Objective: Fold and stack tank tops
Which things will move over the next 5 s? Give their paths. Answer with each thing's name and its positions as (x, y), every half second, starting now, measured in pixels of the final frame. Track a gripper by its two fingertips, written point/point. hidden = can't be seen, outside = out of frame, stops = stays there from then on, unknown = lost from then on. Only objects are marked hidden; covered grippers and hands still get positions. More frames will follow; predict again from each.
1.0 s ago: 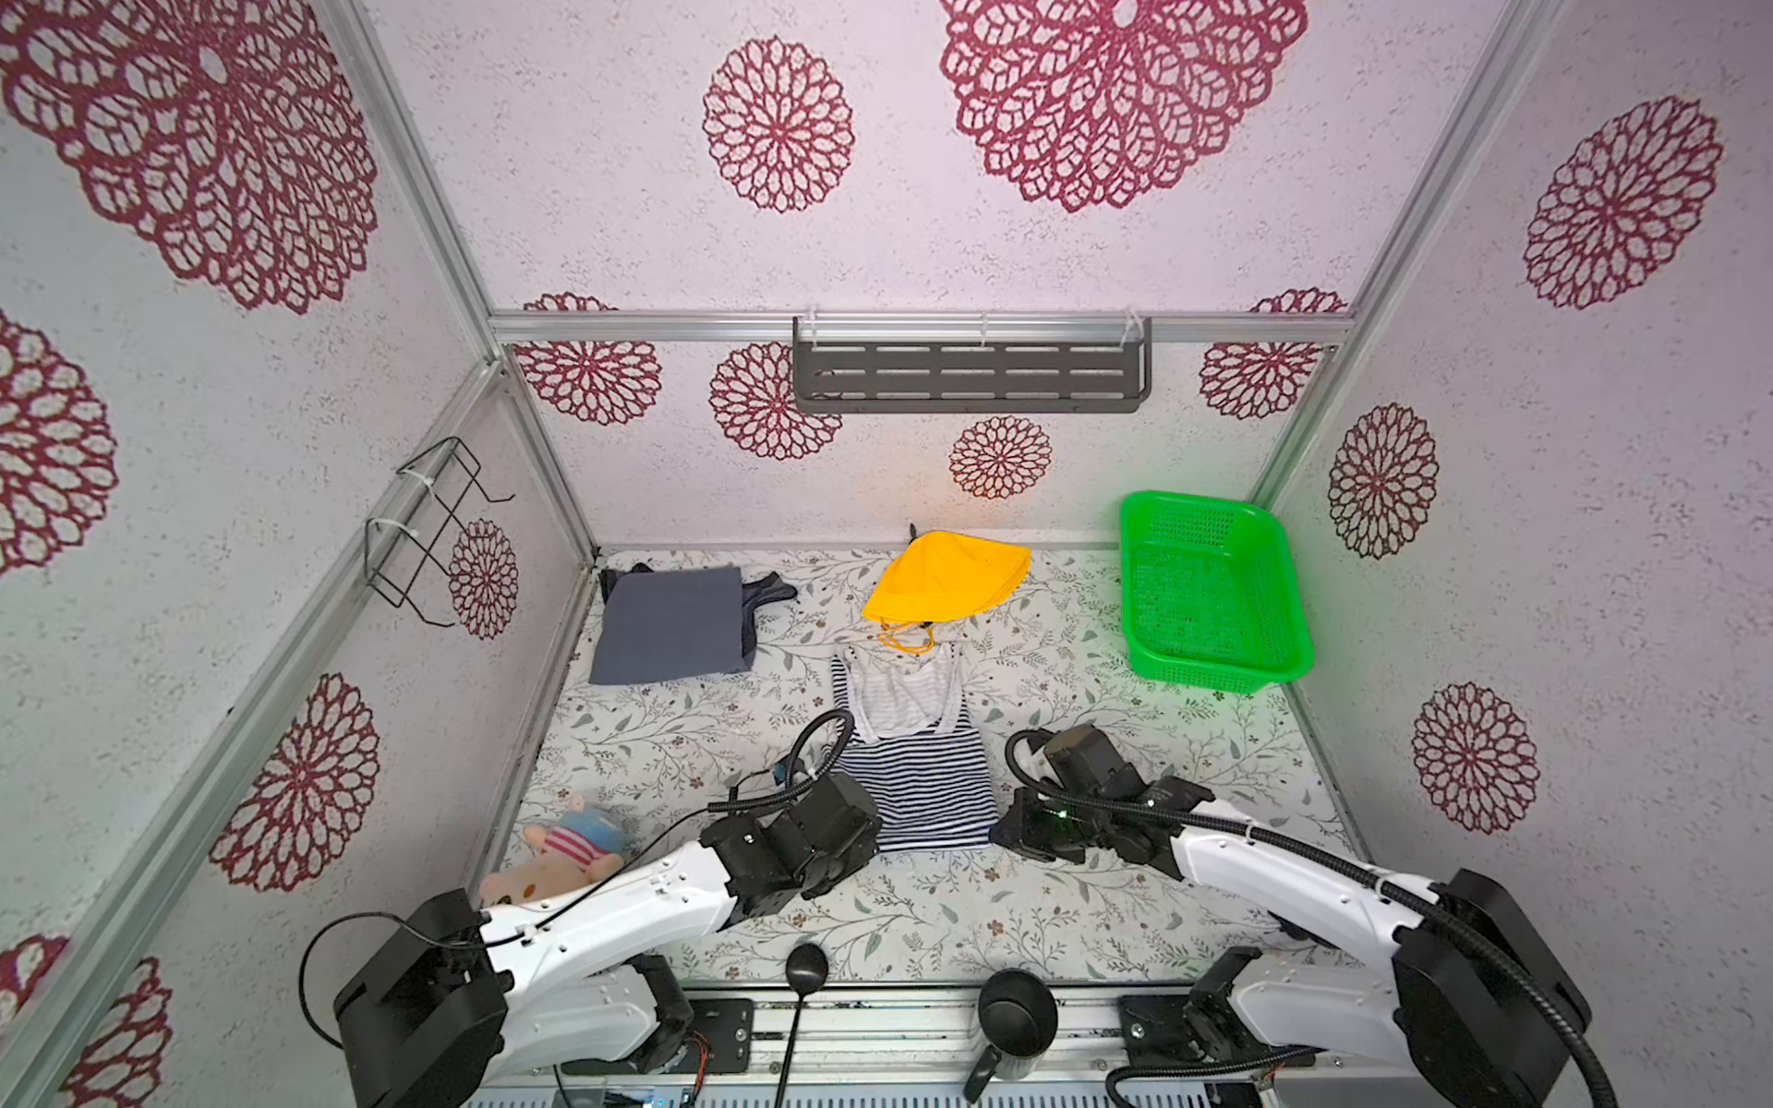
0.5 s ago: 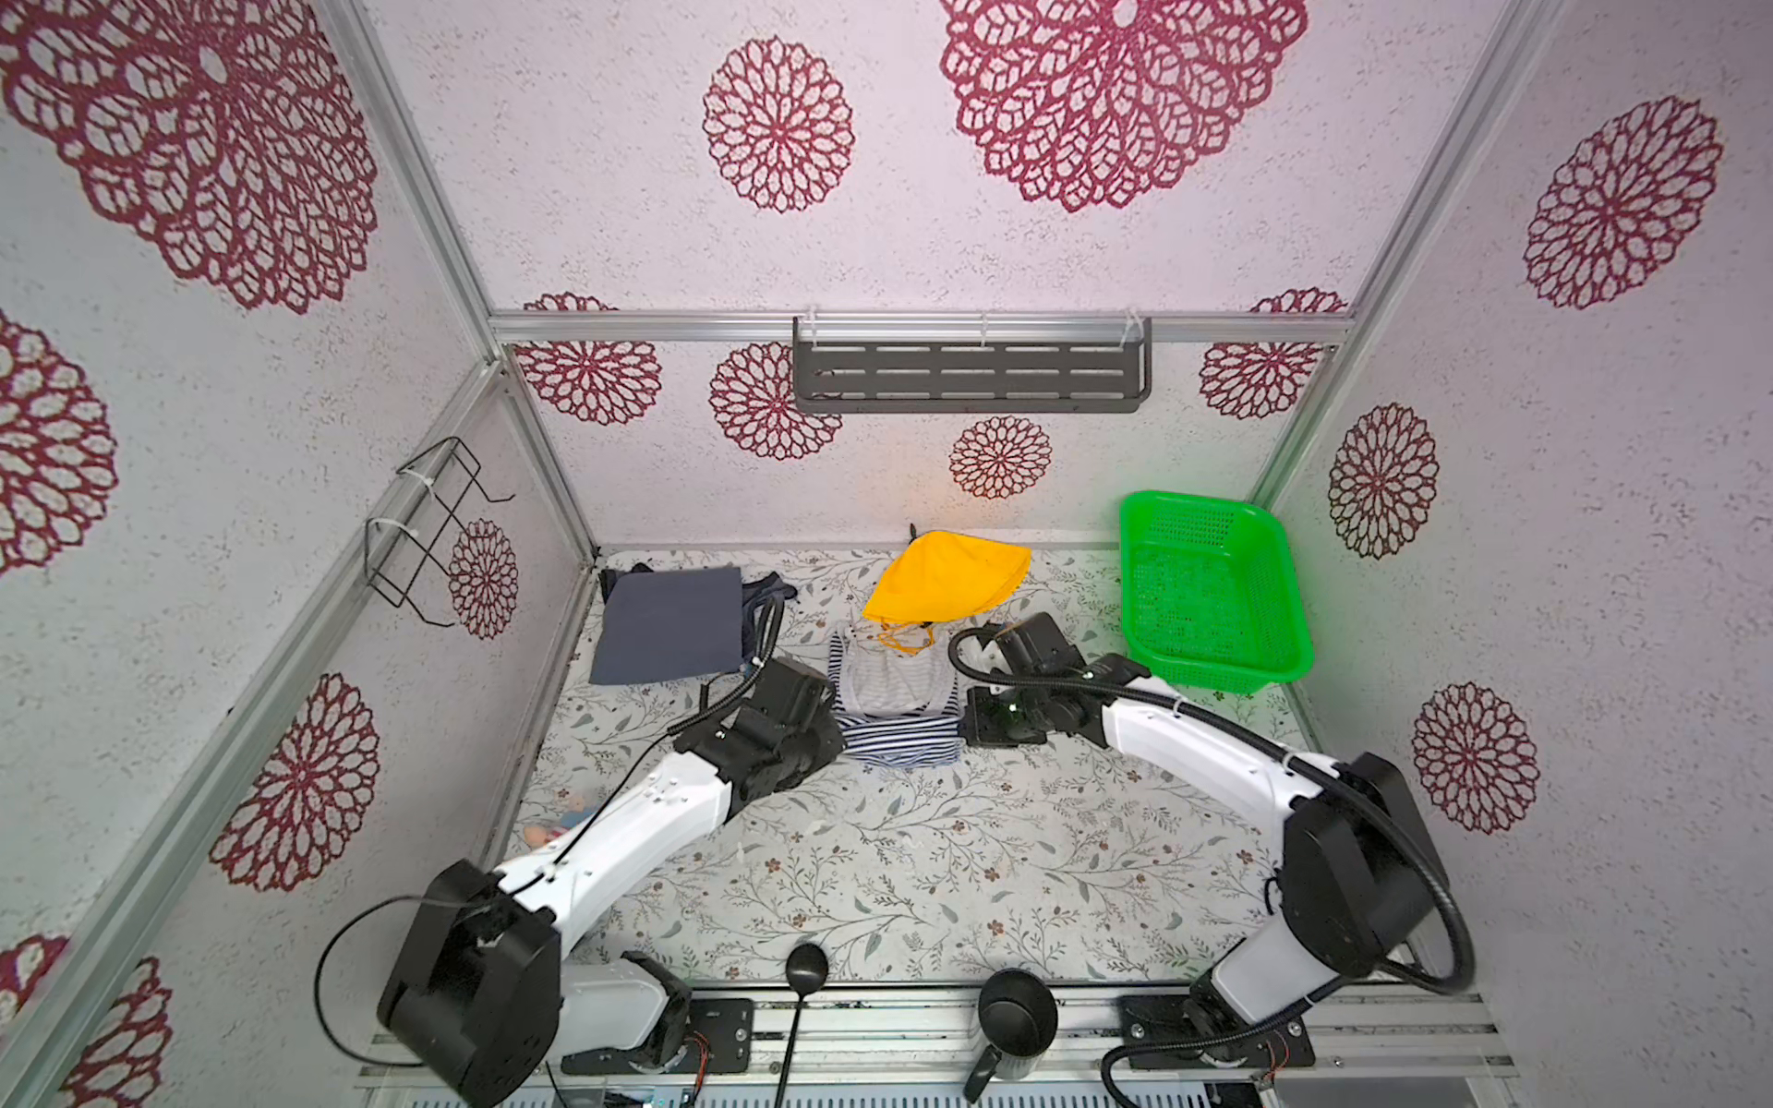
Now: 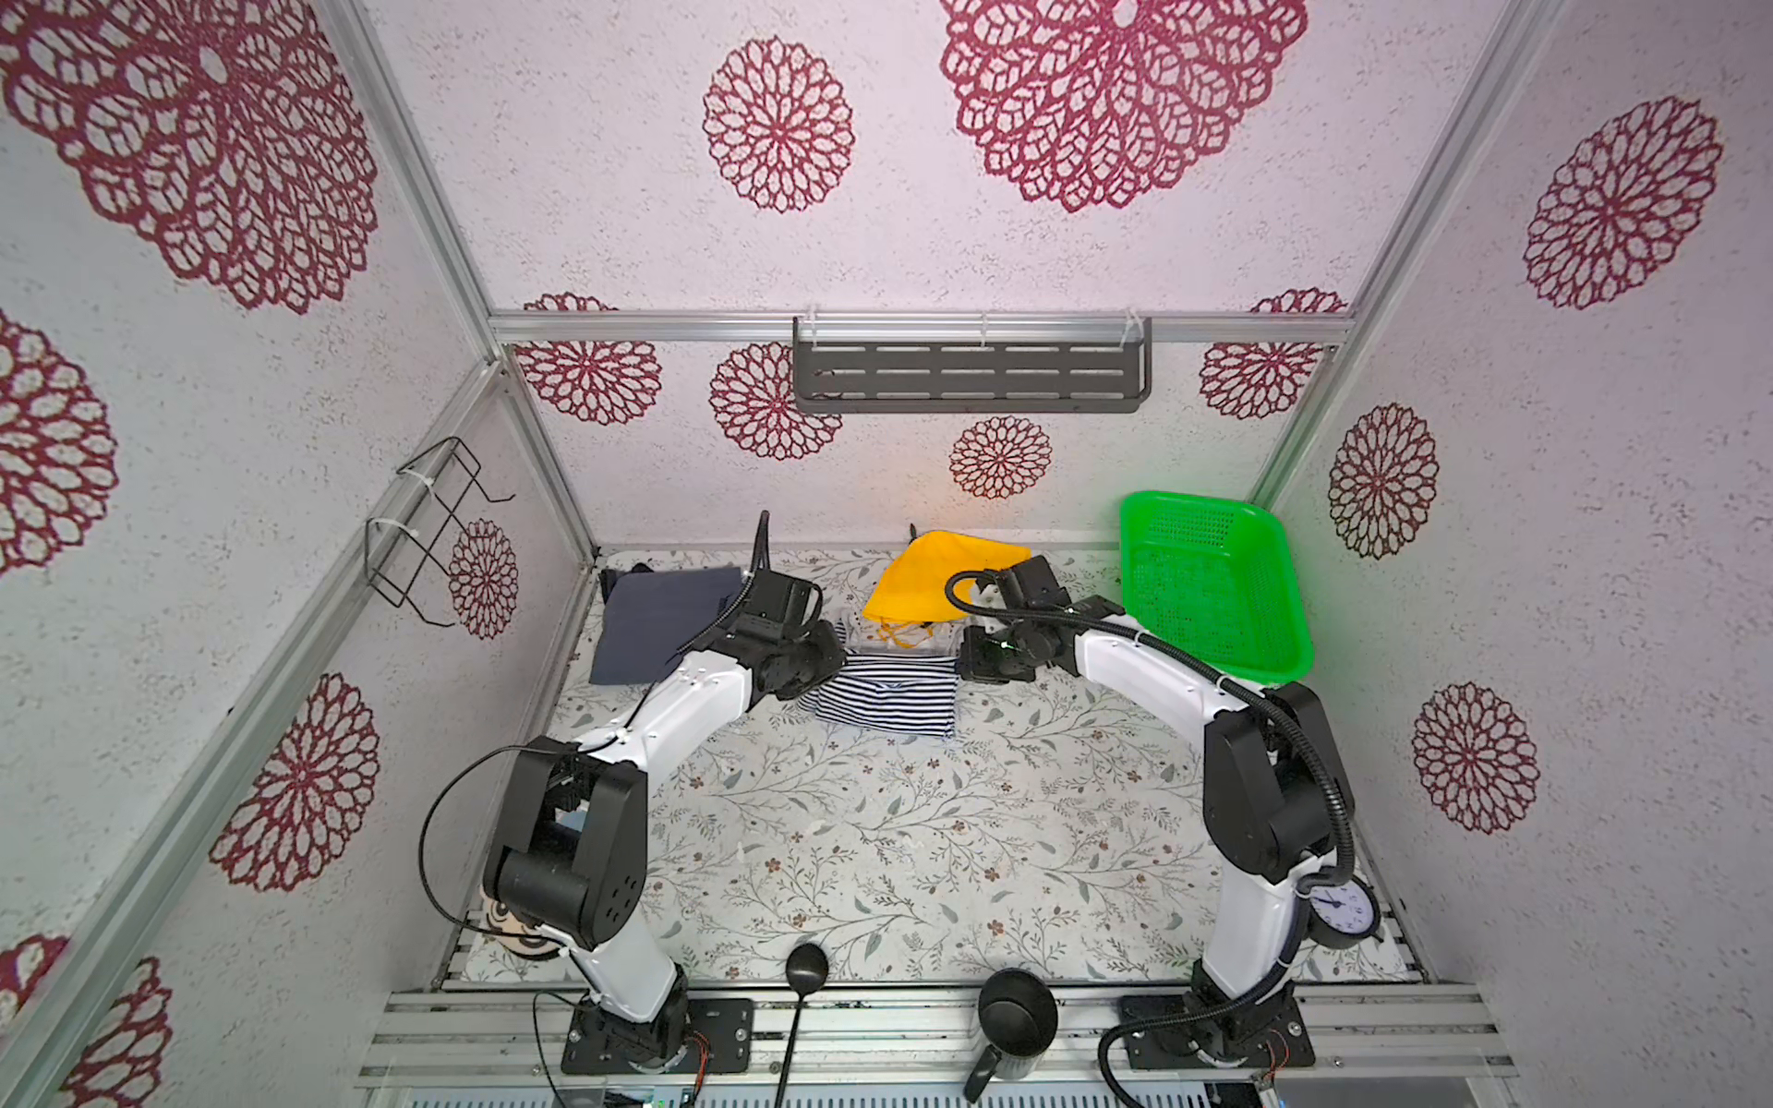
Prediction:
striped tank top: (889, 690) (909, 740) (914, 753) (895, 740) (900, 731) (903, 726) (903, 726) (903, 726) (900, 724) (853, 662) (815, 645)
left gripper: (834, 656)/(839, 662) (873, 803)/(878, 809) (856, 762)/(862, 767) (839, 690)/(845, 695) (829, 655)/(843, 678) (830, 648)/(849, 681) (853, 659)/(869, 691) (871, 671)/(884, 698) (861, 683)/(867, 694) (817, 618)/(823, 626) (798, 579)/(803, 587)
right gripper: (958, 665)/(961, 656) (975, 778)/(978, 770) (978, 762)/(981, 753) (972, 701)/(975, 692) (979, 696)/(987, 677) (981, 721)/(990, 690) (956, 733)/(971, 704) (947, 727)/(964, 705) (941, 717)/(947, 709) (892, 673)/(895, 665) (911, 681)/(922, 662)

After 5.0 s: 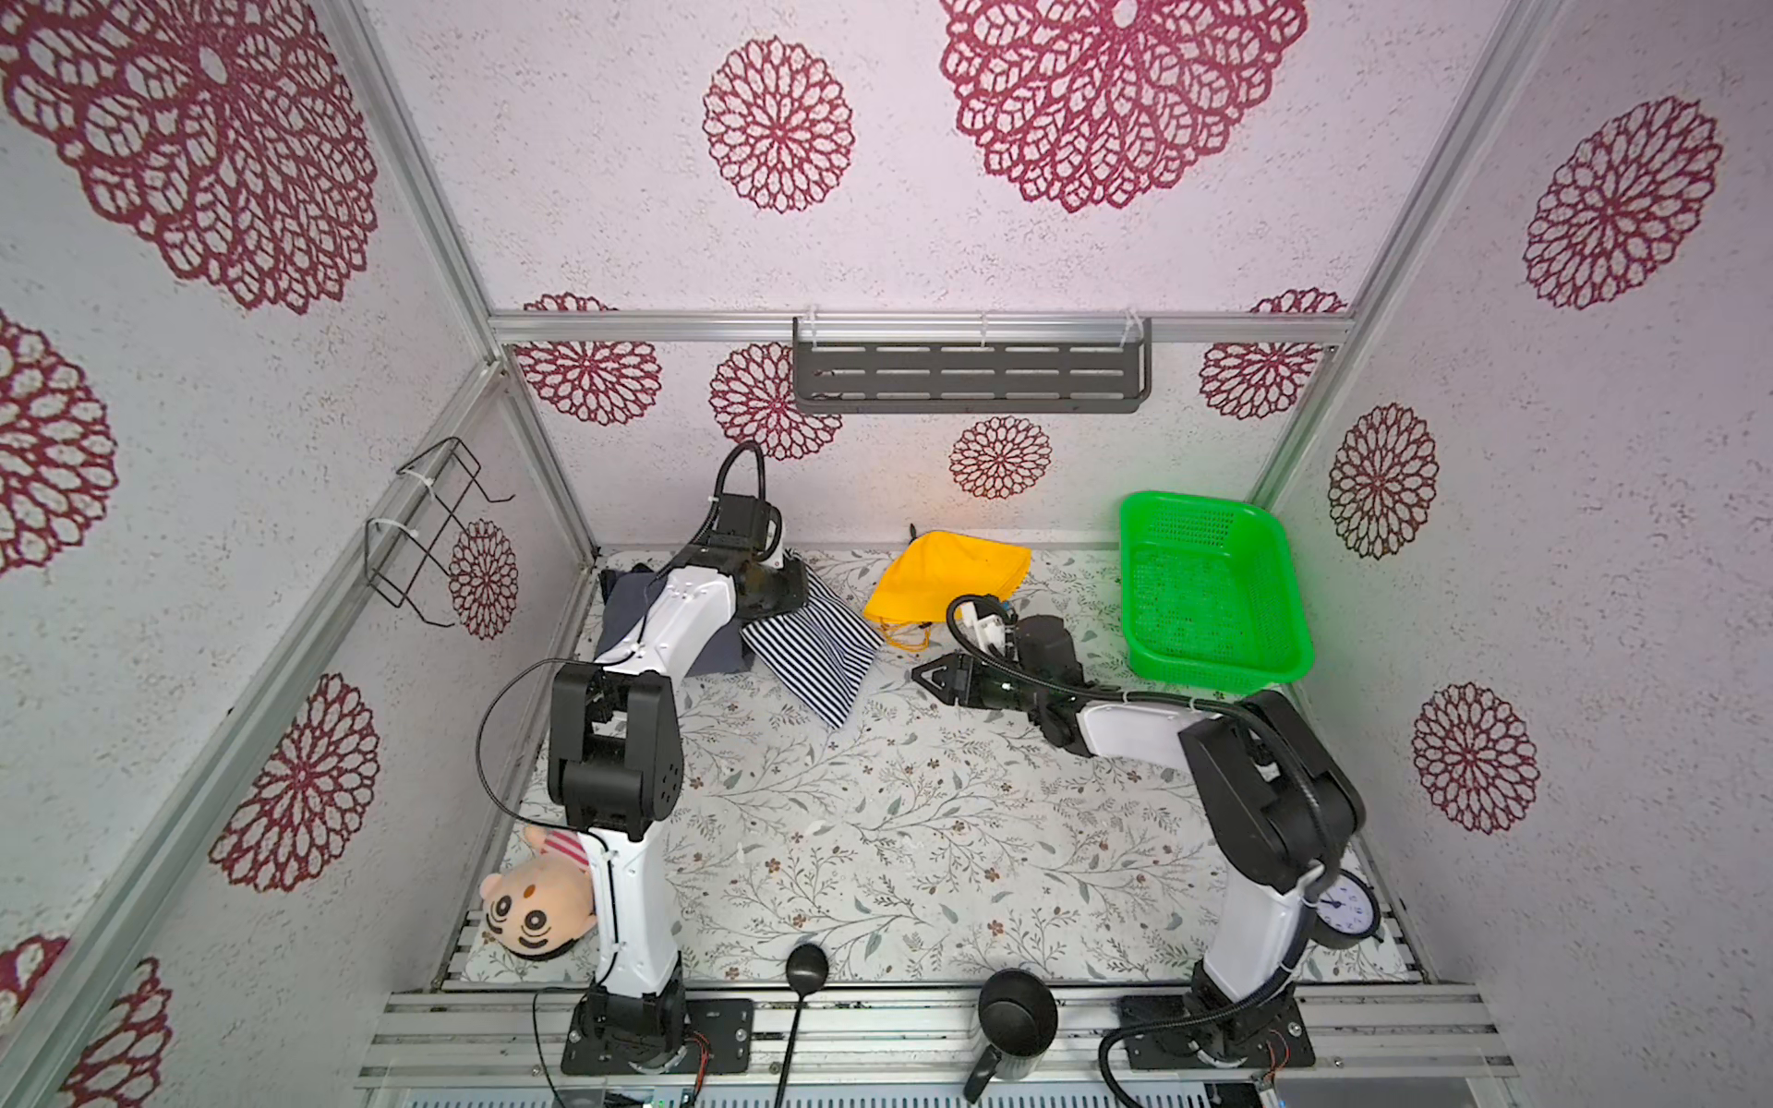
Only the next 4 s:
striped tank top: (815, 645) (720, 579) (687, 618) (676, 632) stops
left gripper: (798, 579)/(803, 587) (706, 515)/(712, 526) (663, 559)/(668, 574) (668, 567)/(680, 590) (679, 659)/(712, 676) (659, 704)/(701, 712) (640, 690)/(679, 687) stops
right gripper: (911, 681)/(922, 662) (958, 720)/(972, 701) (992, 753)/(1006, 734) (1046, 758)/(1052, 730) (1108, 742)/(1119, 712) (1116, 748)/(1130, 717) (1141, 740)/(1158, 709) stops

